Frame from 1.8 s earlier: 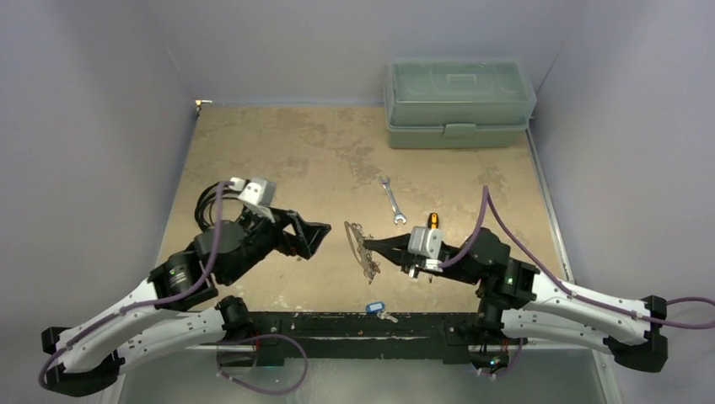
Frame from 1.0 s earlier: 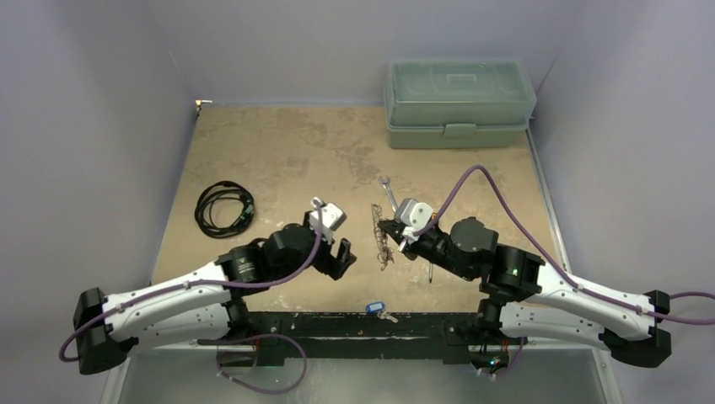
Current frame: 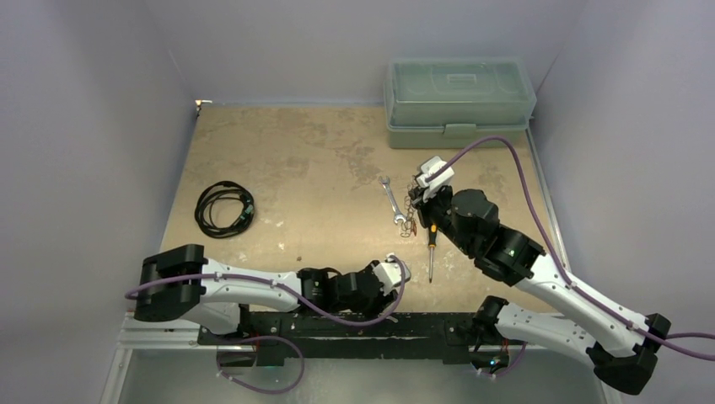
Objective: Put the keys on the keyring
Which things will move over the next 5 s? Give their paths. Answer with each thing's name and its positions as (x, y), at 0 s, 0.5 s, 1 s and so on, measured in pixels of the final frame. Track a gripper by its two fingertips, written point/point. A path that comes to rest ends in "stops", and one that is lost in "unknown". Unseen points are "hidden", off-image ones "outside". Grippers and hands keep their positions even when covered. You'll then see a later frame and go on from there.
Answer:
large metal keyring with small rings and tags: (410, 212) (411, 210) (411, 211) (409, 212) (402, 215) (392, 220) (371, 242) (352, 264) (348, 265) (358, 264) (372, 246)
key with blue tag: (380, 310) hidden hidden hidden hidden (360, 296) (346, 288) (332, 283) (340, 289) (359, 286) (370, 261)
robot's left gripper: (379, 287)/(388, 303) (383, 299)/(390, 306) (384, 302)/(389, 307) (386, 305)/(387, 306) (390, 298)/(391, 299) (375, 291)/(375, 292) (348, 276)/(348, 278) (338, 272)/(339, 274) (341, 278)/(342, 280) (364, 274)/(365, 276) (377, 255)/(377, 256)
robot's right gripper: (410, 190)/(410, 190) (413, 188)/(413, 188) (412, 189)/(412, 189) (409, 190)/(409, 190) (408, 190)/(409, 190) (397, 200)/(397, 200) (377, 229)/(377, 229) (359, 254)/(359, 254) (350, 262)/(350, 262) (355, 253)/(355, 253) (374, 249)/(374, 249)

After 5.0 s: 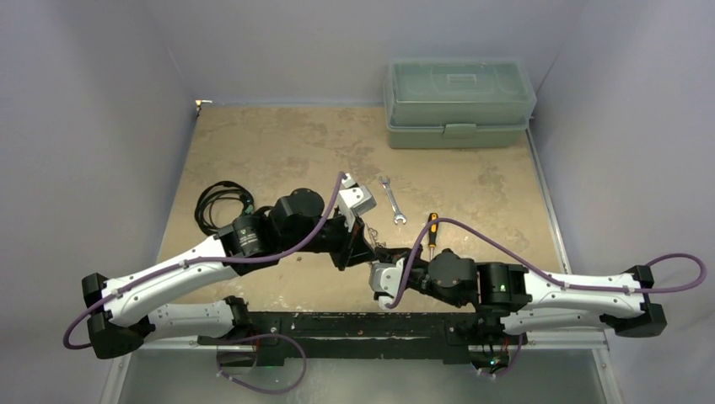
robot's left gripper: (377, 255)/(378, 256) (378, 254)/(379, 256) (374, 252)/(374, 254) (375, 251)/(375, 252) (375, 248)/(376, 249) (374, 245)/(375, 246) (373, 243)/(374, 244) (369, 243)/(369, 244) (365, 243)/(366, 244) (357, 241)/(358, 242) (346, 238)/(351, 245)

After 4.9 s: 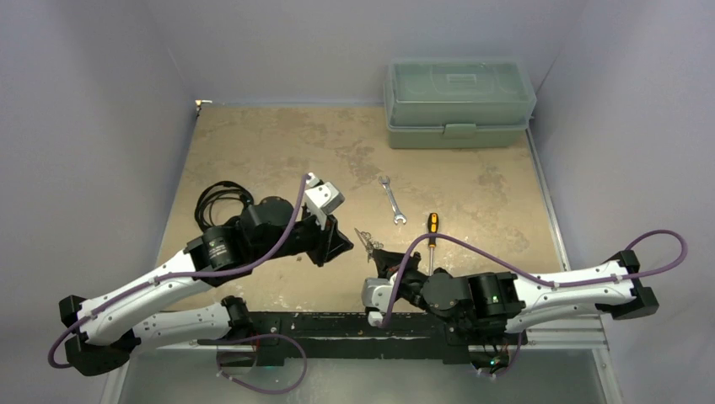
large metal keyring with small rings and tags: (368, 244) (365, 255) (365, 269) (361, 249) (335, 289) (345, 349) (350, 376) (350, 376) (349, 375) stops
key with blue tag: (370, 252) (366, 259) (364, 269) (363, 243) (344, 282) (354, 330) (359, 353) (359, 354) (357, 354) stops
robot's left gripper: (349, 240)/(353, 244) (343, 236)/(353, 255) (344, 238)/(350, 259) (337, 244)/(340, 268) (324, 250)/(327, 270) (325, 246)/(328, 264) (318, 230)/(325, 247) (321, 235)/(327, 252) (324, 238)/(329, 255) stops
robot's right gripper: (372, 250)/(372, 250) (371, 255)/(371, 255) (368, 265)/(368, 265) (361, 233)/(361, 232) (348, 251)/(348, 251) (342, 245)/(342, 245) (343, 294)/(351, 275) (348, 338)/(351, 319) (342, 343)/(343, 332) (342, 338)/(342, 338) (338, 333)/(338, 333)

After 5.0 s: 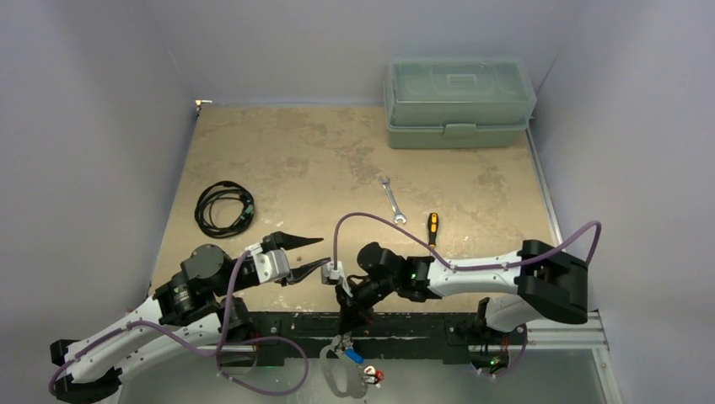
large metal keyring with small rings and tags: (345, 371) (342, 345) (339, 320) (336, 295) (335, 293) stops
key with blue tag: (352, 353) (348, 330) (345, 308) (341, 286) (338, 282) (336, 279) stops
robot's left gripper: (326, 240)/(331, 257) (327, 240)/(332, 257) (333, 232)/(344, 243) (324, 230)/(336, 237) (303, 215)/(320, 223) (295, 215)/(313, 224) stops
robot's right gripper: (338, 331)/(338, 331) (336, 301)/(336, 301) (339, 268)/(339, 268) (346, 262)/(346, 262) (345, 258)/(345, 257) (340, 241)/(349, 234) (335, 274)/(346, 270) (340, 272)/(347, 271) (342, 270)/(348, 269) (342, 267)/(347, 267) (338, 265)/(345, 265)

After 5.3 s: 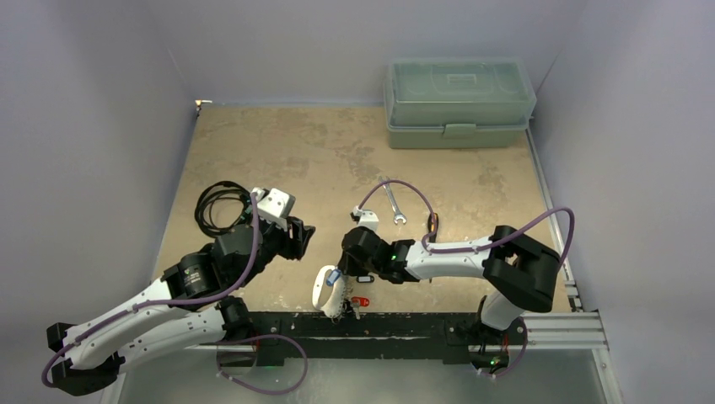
large metal keyring with small rings and tags: (332, 290) (332, 290) (333, 289) (333, 289) (333, 287) (339, 274) (349, 258) (360, 249) (372, 241) (378, 238) (381, 241)
key with blue tag: (334, 276) (334, 275) (335, 275) (335, 275) (333, 275) (337, 266) (344, 254) (354, 246) (367, 240) (374, 238) (377, 242)
robot's left gripper: (296, 217)/(314, 226) (296, 218)/(314, 227) (297, 218)/(314, 227) (297, 218)/(315, 228) (297, 218)/(315, 228) (300, 220)/(318, 230) (313, 223)/(330, 235) (336, 227)/(351, 245) (357, 225)/(368, 248) (369, 230)/(375, 248) (377, 242)/(377, 244)
robot's right gripper: (339, 265)/(344, 264) (346, 265)/(352, 265) (345, 265)/(349, 265) (344, 265)/(347, 265) (343, 264)/(343, 264) (342, 253)/(342, 253) (348, 244)/(348, 244) (364, 228)/(364, 228) (380, 224)/(380, 224) stops

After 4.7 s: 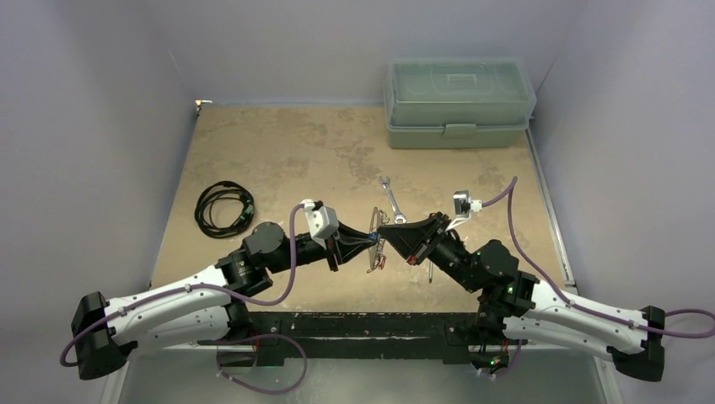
large metal keyring with small rings and tags: (378, 239) (383, 242) (381, 244) (378, 239) (375, 233) (371, 231) (370, 230) (371, 226) stops
key with blue tag: (374, 238) (379, 247) (380, 251) (376, 243) (373, 236) (368, 231) (368, 229) stops
robot's left gripper: (374, 237)/(375, 241) (380, 250)/(380, 252) (381, 254)/(382, 256) (373, 252)/(380, 268) (362, 225)/(373, 245) (367, 216)/(378, 234) (367, 210)/(379, 226) (367, 211)/(378, 227) (369, 217)/(380, 236) (368, 214)/(376, 227) (367, 212)/(376, 225)
robot's right gripper: (380, 226)/(380, 226) (380, 228)/(380, 228) (380, 231)/(380, 231) (384, 222)/(384, 222) (385, 213)/(385, 213) (376, 210)/(376, 210) stops

